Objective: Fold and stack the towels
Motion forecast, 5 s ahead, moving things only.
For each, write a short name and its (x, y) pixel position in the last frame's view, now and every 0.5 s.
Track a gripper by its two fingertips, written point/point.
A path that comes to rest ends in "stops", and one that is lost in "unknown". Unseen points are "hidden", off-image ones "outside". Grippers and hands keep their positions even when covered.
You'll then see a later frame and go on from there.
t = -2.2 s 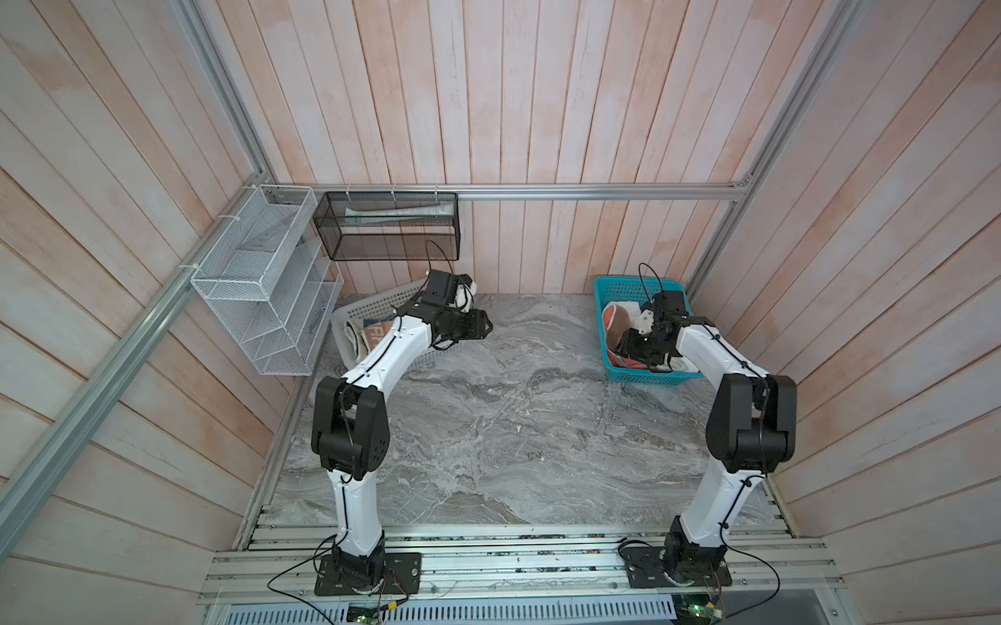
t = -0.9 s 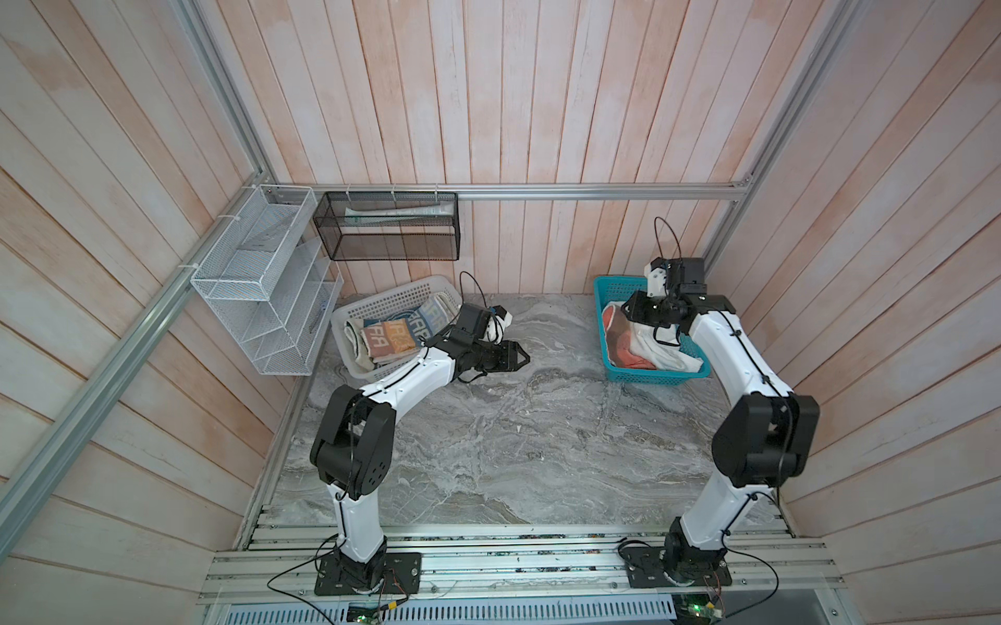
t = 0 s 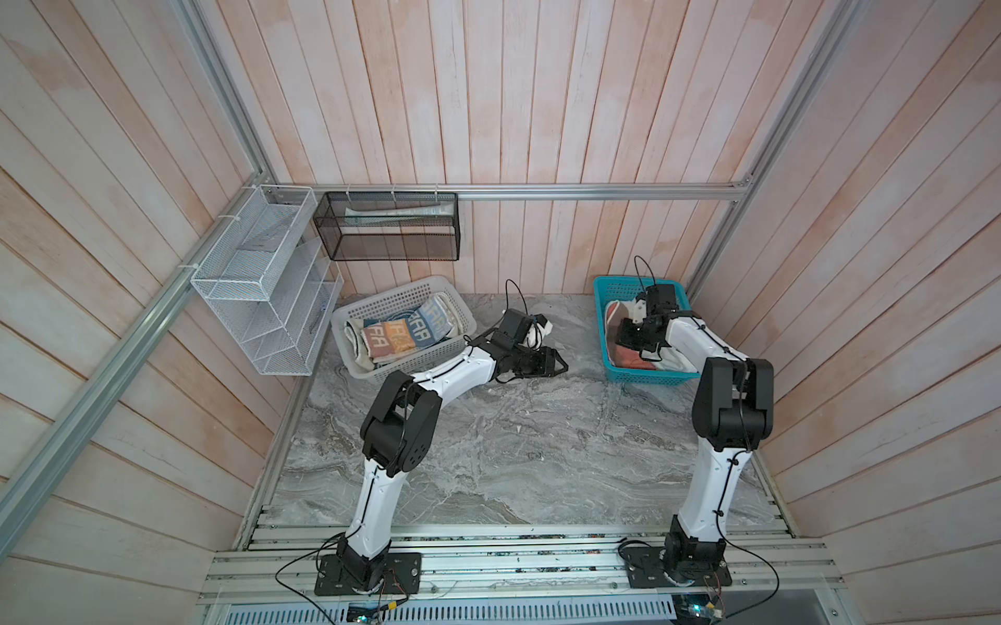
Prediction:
orange and brown bear towel: (626, 336) (615, 302) (613, 341) (549, 387) (536, 399) (513, 428) (504, 433) (500, 431) (499, 430) (502, 431) (506, 435)
white towel: (658, 341) (657, 336) (663, 356) (640, 360) (635, 361) (635, 345) stops
left gripper: (568, 364)/(566, 370) (554, 344)/(552, 350) (551, 364)/(549, 370) (549, 361)/(548, 368) (542, 386)/(539, 393) (511, 421)/(508, 430) (501, 445)/(497, 454) (500, 468)/(495, 476) (501, 480)/(497, 488) (500, 478)/(495, 485) (493, 460)/(489, 467)
right gripper: (616, 337)/(619, 344) (630, 280)/(630, 286) (610, 316)/(612, 320) (609, 322)/(612, 328) (603, 350)/(607, 358) (635, 315)/(638, 324) (617, 342)/(620, 352) (577, 396)/(579, 405) (552, 429)/(555, 438) stops

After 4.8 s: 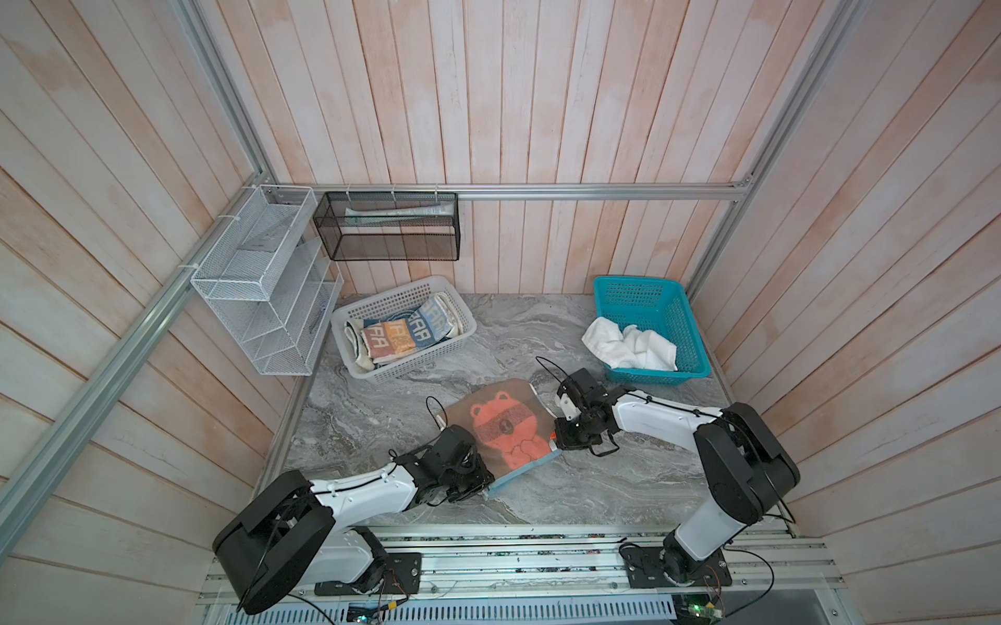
orange and brown bear towel: (504, 433) (510, 438) (515, 437) (520, 411) (528, 388) (528, 395) (525, 401) (522, 406) (522, 412) (525, 416) (526, 419)
left gripper: (493, 477)/(488, 484) (494, 436)/(491, 442) (493, 391)/(491, 396) (487, 337)/(486, 342) (491, 318)/(489, 323) (489, 336)/(487, 341) (486, 368)/(485, 373) (483, 400)/(482, 405) (487, 439)/(485, 443) (484, 447)/(482, 453) (481, 435)/(480, 441)
right gripper: (555, 441)/(558, 447) (564, 420)/(566, 425) (570, 392)/(572, 397) (568, 341)/(568, 347) (568, 312)/(568, 318) (565, 327)/(567, 334) (562, 363)/(564, 369) (558, 398)/(560, 405) (567, 434)/(568, 438) (571, 435)/(573, 442) (574, 422)/(577, 429)

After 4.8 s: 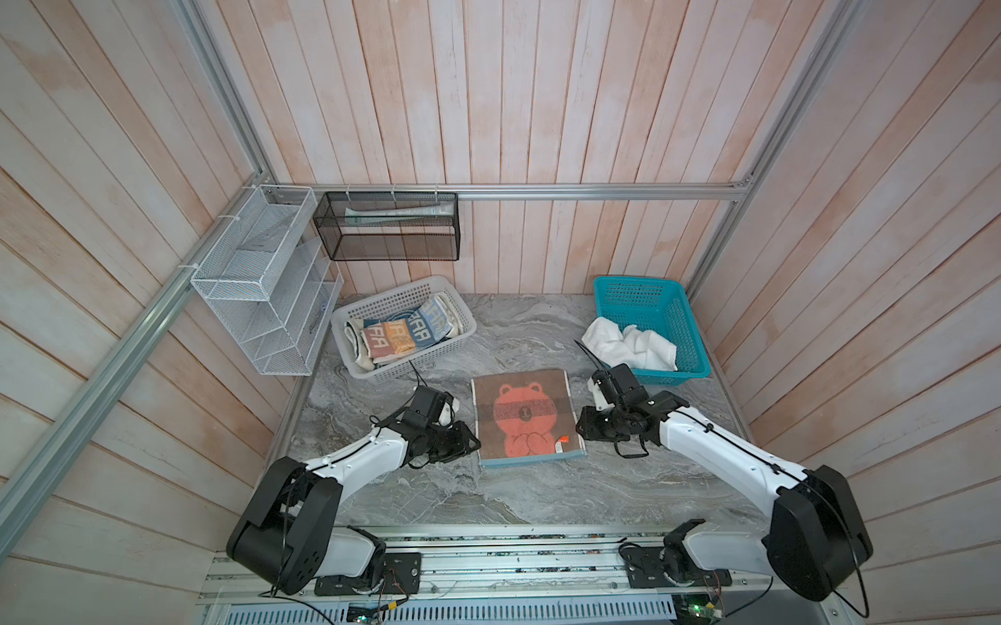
left gripper: (480, 442)/(479, 448) (483, 425)/(481, 431) (485, 407)/(483, 414) (485, 393)/(484, 399) (483, 382)/(482, 387) (481, 371)/(479, 376) (477, 384)/(476, 389) (471, 411)/(469, 416) (464, 426)/(463, 430) stops
right gripper: (576, 427)/(579, 434) (573, 415)/(575, 422) (570, 403)/(571, 409) (568, 392)/(569, 398) (567, 382)/(569, 387) (566, 373)/(568, 377) (564, 388)/(566, 393) (562, 421)/(565, 425) (563, 440)/(565, 445) stops

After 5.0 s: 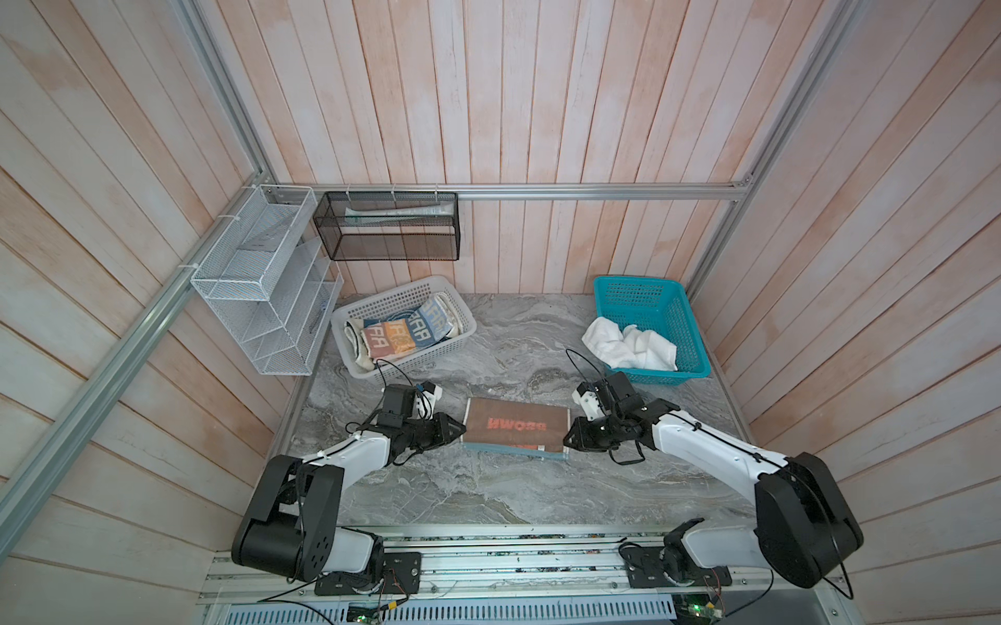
orange and brown bear towel: (516, 427) (516, 427) (516, 427) (515, 407) (510, 349) (470, 308) (425, 305) (404, 322) stops
left gripper: (466, 428)/(465, 433) (469, 413)/(466, 419) (478, 419)/(475, 425) (487, 398)/(484, 403) (493, 327)/(492, 333) (456, 295)/(455, 301) (400, 301)/(398, 306) (400, 313)/(398, 320) (447, 311)/(446, 319) (519, 362)/(516, 368) (527, 367)/(524, 373)
right gripper: (563, 441)/(565, 445) (557, 423)/(560, 430) (536, 434)/(540, 441) (533, 425)/(536, 431) (534, 393)/(537, 399) (540, 396)/(543, 402) (540, 397)/(543, 403) (565, 384)/(568, 390) (639, 345)/(643, 353) (652, 349)/(655, 357) (629, 314)/(630, 320)

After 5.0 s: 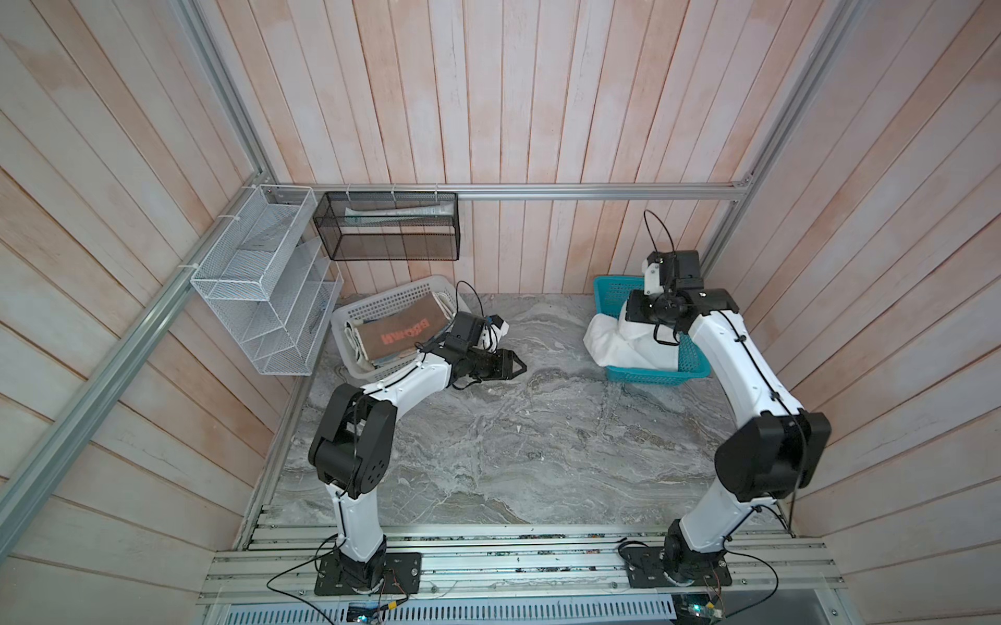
white towel: (630, 341) (561, 350) (554, 392) (557, 392) (509, 416) (502, 420) (486, 425) (469, 430) stops
left gripper: (527, 367)/(524, 373) (510, 353)/(507, 361) (491, 397)/(488, 405) (488, 403)/(485, 409) (467, 409)/(464, 418) (498, 411)/(495, 421) (496, 416)/(493, 427) (485, 397)/(482, 407) (501, 364)/(496, 374) stops
right gripper: (627, 311)/(629, 317) (547, 317)/(549, 323) (549, 392)/(551, 398) (521, 431)/(524, 439) (512, 428)/(515, 436) (560, 424)/(563, 434) (576, 423)/(579, 434) (572, 415)/(574, 424) (574, 421)/(576, 428) (579, 432)/(581, 438) (580, 427)/(582, 434)

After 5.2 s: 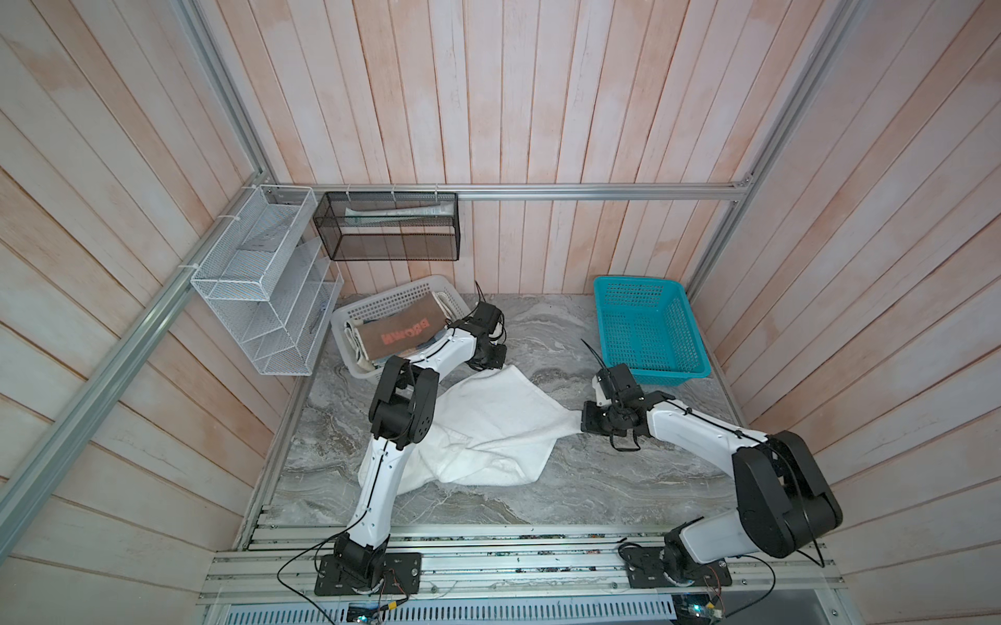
white towel: (475, 433) (505, 370) (537, 341) (569, 312) (543, 365) (528, 392) (522, 416) (525, 429) (527, 442) (527, 424) (528, 438)
left gripper: (505, 362)/(500, 369) (483, 291)/(482, 297) (458, 237)/(457, 244) (432, 183)/(432, 191) (449, 207)/(449, 214) (462, 269)/(462, 275) (460, 334)/(458, 341) (461, 358)/(460, 363) (463, 381)/(461, 386) (451, 328)/(450, 334) (457, 393)/(455, 399)
right gripper: (580, 422)/(582, 428) (597, 345)/(597, 352) (673, 273)/(673, 280) (749, 200)/(748, 208) (662, 219)/(661, 226) (602, 275)/(602, 281) (588, 339)/(588, 345) (587, 362)/(588, 369) (586, 386)/(588, 392) (601, 342)/(601, 348) (592, 397)/(593, 403)

